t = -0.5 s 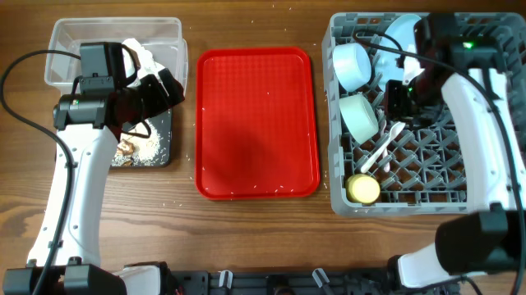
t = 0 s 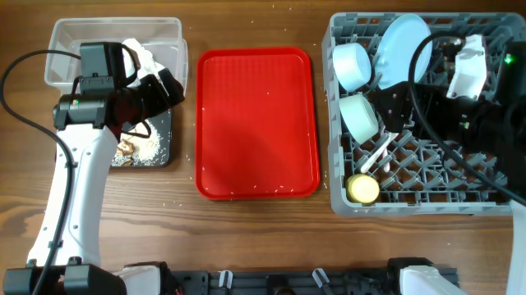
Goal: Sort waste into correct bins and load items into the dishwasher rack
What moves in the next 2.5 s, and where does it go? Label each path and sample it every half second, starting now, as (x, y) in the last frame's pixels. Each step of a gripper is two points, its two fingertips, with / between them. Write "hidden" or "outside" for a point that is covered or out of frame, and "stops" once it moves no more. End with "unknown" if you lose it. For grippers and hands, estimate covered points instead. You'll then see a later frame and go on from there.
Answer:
robot's left gripper: (145, 107)/(181, 88) (145, 107)/(181, 88) (145, 107)/(181, 88) (145, 107)/(181, 88) (132, 91)/(170, 77) (139, 146)/(178, 145)
robot's right gripper: (375, 97)/(420, 101) (371, 113)/(422, 92) (357, 159)/(400, 146) (361, 157)/(405, 146) stops

